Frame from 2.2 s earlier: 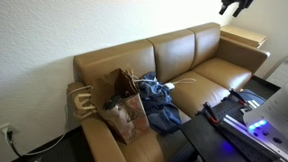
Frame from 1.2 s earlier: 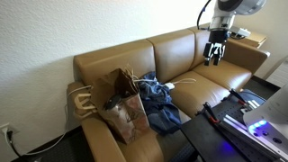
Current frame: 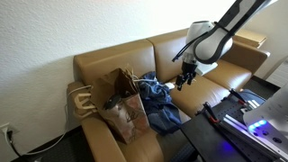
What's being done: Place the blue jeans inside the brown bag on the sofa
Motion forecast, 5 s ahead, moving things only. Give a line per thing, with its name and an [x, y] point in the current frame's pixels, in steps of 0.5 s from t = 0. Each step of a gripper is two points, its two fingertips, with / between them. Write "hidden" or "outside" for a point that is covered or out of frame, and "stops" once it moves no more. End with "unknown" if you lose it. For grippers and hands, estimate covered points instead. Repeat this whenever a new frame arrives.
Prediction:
gripper: [188, 84]/[179, 90] [185, 86]/[175, 91] [186, 79]/[176, 80] [190, 74]/[180, 73] [191, 85]/[181, 85] [179, 90]/[170, 93] [170, 87]/[162, 90] [166, 87]/[158, 89] [168, 91]/[161, 95] [166, 91]/[160, 97] [160, 85]/[155, 93]

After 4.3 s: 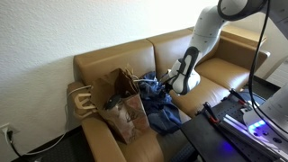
blue jeans: [158, 104] [158, 104] [158, 104] [158, 104] [158, 104] [158, 103] [157, 101] [155, 92] [152, 83] [151, 59] [156, 47]
white charger with cable: [169, 86] [169, 86] [169, 86] [169, 86] [169, 86] [169, 85] [168, 84] [161, 80] [154, 77] [149, 81] [151, 87]
gripper: [167, 92]/[161, 98] [164, 87]/[158, 94] [159, 86]/[154, 93] [158, 89]/[155, 92] [157, 91]/[157, 91] [155, 87]/[155, 87] [146, 67]/[146, 67] [147, 63]/[147, 63] [142, 39]/[141, 39] outside outside

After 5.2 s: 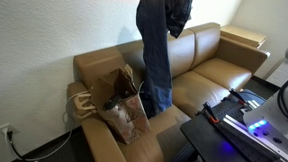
blue jeans: [160, 46] [145, 45] [131, 44] [113, 43] [77, 54] [96, 67] [95, 64] [100, 62] [102, 60] [102, 57] [101, 55]

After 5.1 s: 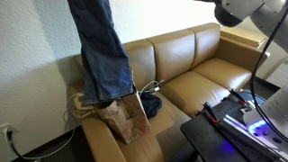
blue jeans: [101, 54] [101, 42] [97, 40] [89, 45] [93, 50] [109, 50] [112, 49] [120, 46] [127, 40] [109, 40] [94, 41]

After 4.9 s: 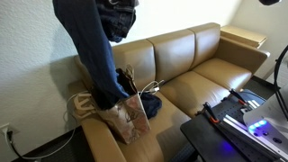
blue jeans: [95, 40] [92, 46] [91, 59] [92, 69] [93, 75] [96, 78] [98, 81] [96, 76] [93, 70] [90, 64] [91, 62]
gripper: outside outside outside [96, 11]/[96, 12] [109, 32]/[109, 33] [122, 38]/[123, 40] [121, 46]/[122, 47] [113, 36]/[113, 37] [96, 22]/[96, 24] [86, 5]/[86, 6] [85, 1]/[85, 3]

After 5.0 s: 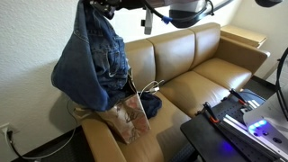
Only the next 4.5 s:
blue jeans: [91, 62] [88, 82] [93, 88] [100, 92] [106, 95] [105, 95] [104, 95] [103, 96] [102, 101] [103, 100]
gripper: [85, 1]/[85, 3] [96, 29]/[96, 30] [114, 70]/[114, 71] [132, 76]/[132, 76] [135, 67]/[135, 68] [127, 64]/[127, 65] [130, 63]/[131, 64] [128, 65]/[128, 66] [132, 76]/[132, 77] [137, 74]/[138, 82]

